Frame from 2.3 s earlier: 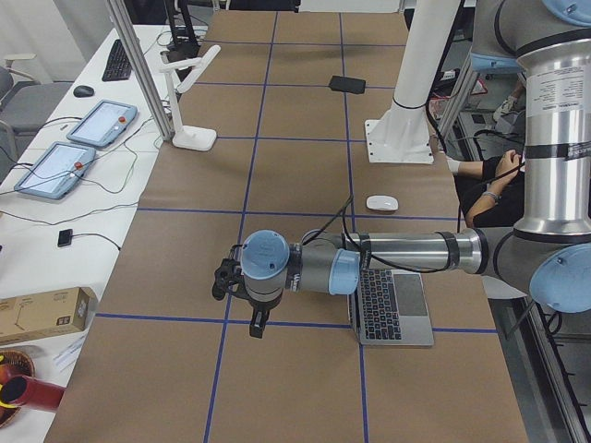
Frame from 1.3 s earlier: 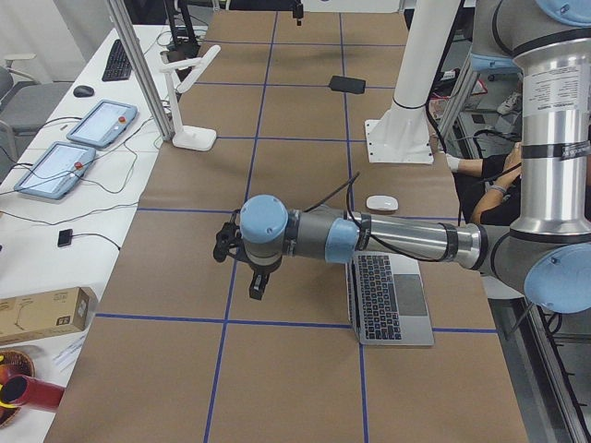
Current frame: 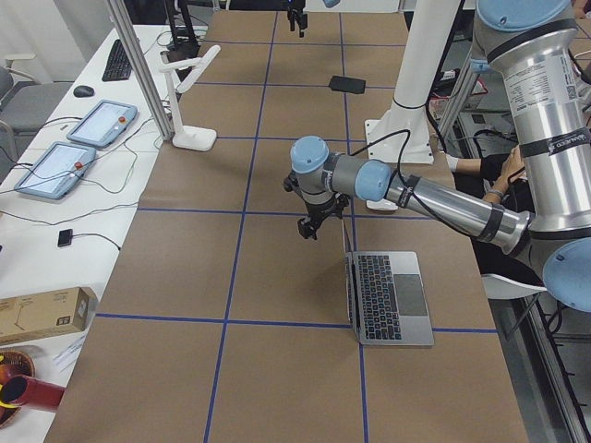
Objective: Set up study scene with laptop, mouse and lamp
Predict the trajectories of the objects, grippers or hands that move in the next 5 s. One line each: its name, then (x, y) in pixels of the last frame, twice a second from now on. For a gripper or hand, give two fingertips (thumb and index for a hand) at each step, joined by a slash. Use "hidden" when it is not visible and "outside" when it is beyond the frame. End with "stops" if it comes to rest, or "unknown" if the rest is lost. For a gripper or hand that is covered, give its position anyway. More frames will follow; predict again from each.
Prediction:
grey laptop: (384, 296) (384, 296) (384, 296) (384, 296) (384, 296) (384, 296) (384, 296) (386, 296) (385, 294) (380, 291) (375, 287)
robot's left gripper: (315, 237)/(338, 219) (325, 235)/(349, 218) (330, 233)/(355, 217) (331, 238)/(358, 227) (332, 240)/(356, 233) (340, 243)/(355, 240) (345, 244)/(352, 243) (346, 239)/(349, 238) (347, 241)/(349, 241) (347, 241)/(348, 240) (341, 236)/(342, 235)

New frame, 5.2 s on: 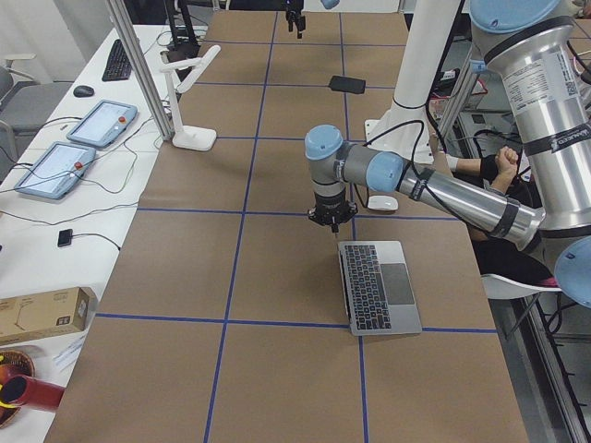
grey laptop: (373, 285) (342, 265) (321, 239) (305, 211) (289, 182) (279, 173) (271, 171) (263, 170) stops
hand on the left: (515, 161)/(512, 150) outside outside outside (515, 164)/(513, 152) (518, 164)/(514, 152) (521, 164)/(516, 151) (525, 163)/(518, 151) (529, 168)/(520, 149) stops
robot's left gripper: (333, 230)/(335, 230) (312, 211)/(314, 211) (283, 174)/(285, 175) (258, 141)/(259, 141) (263, 122)/(264, 122) (259, 111)/(260, 111) (249, 107)/(250, 107) (248, 111)/(249, 112) stops
robot's right gripper: (299, 37)/(291, 30) (298, 35)/(290, 28) (295, 31)/(288, 24) (294, 26)/(288, 19) (292, 23)/(287, 16) stops

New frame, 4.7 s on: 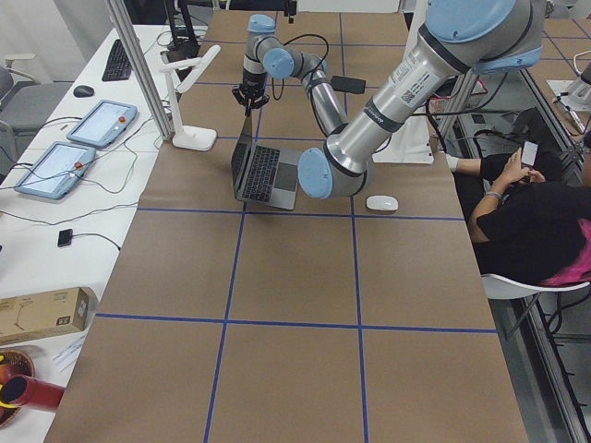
robot's left gripper: (247, 116)/(249, 116) (246, 115)/(250, 116) (244, 114)/(259, 118) (261, 132)/(285, 132) (297, 151)/(315, 137) (324, 160)/(332, 143) (331, 164)/(339, 147) stops
robot's right gripper: (291, 21)/(286, 15) (290, 21)/(286, 15) (292, 22)/(288, 16) (300, 33)/(299, 28) (317, 52)/(317, 46) (331, 59)/(330, 53) (336, 63)/(336, 56) (339, 72)/(339, 64) (344, 77)/(343, 68) (348, 79)/(346, 71) (348, 80)/(347, 73)

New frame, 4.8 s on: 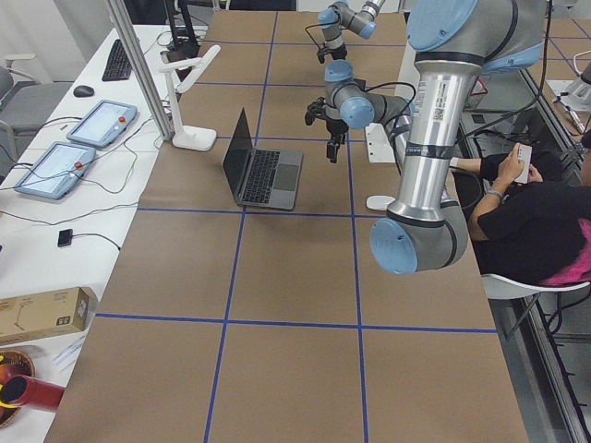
robot's right gripper: (348, 80)/(347, 73) (348, 80)/(347, 74) (347, 79)/(347, 75) (347, 78)/(347, 76) (347, 77)/(347, 76) (346, 77)/(346, 72) (345, 77)/(345, 71) (345, 77)/(345, 74) (345, 76)/(345, 75) (340, 75)/(340, 71) (333, 75)/(334, 69)

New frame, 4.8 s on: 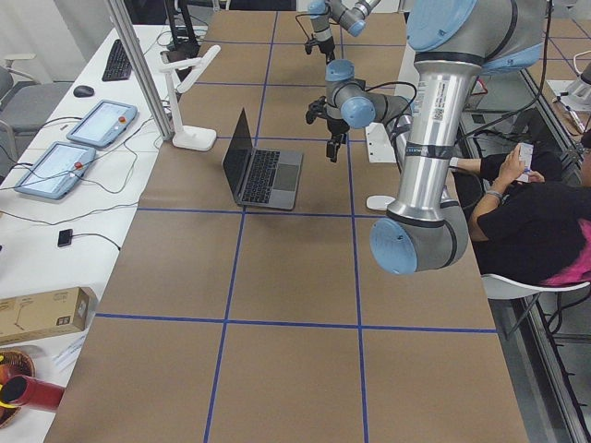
black mouse pad: (347, 85) (347, 85) (347, 85) (347, 85) (347, 85) (347, 85) (347, 85) (347, 85) (348, 84) (346, 83) (329, 80)

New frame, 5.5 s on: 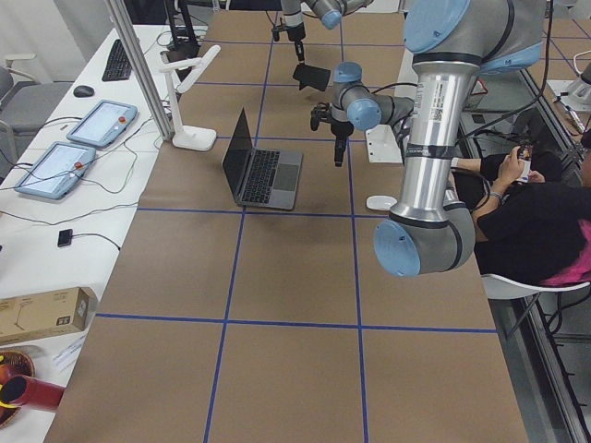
black mouse pad: (312, 77) (302, 70) (292, 64) (282, 67) (273, 89) (263, 111) (258, 126) stops
robot's left gripper: (339, 166)/(342, 149) (346, 170)/(346, 152) (348, 188)/(347, 169) (346, 194)/(345, 175) (346, 195)/(345, 176) (345, 197)/(345, 179) (347, 199)/(346, 181) (360, 205)/(359, 187) (375, 208)/(375, 190) (380, 209)/(380, 191) (383, 208)/(383, 189)
robot's right gripper: (302, 66)/(302, 66) (284, 69)/(284, 69) (271, 54)/(271, 54) (271, 48)/(271, 47) (272, 53)/(271, 44) (271, 57)/(269, 44) (271, 59)/(267, 47) (280, 52)/(274, 40) stops

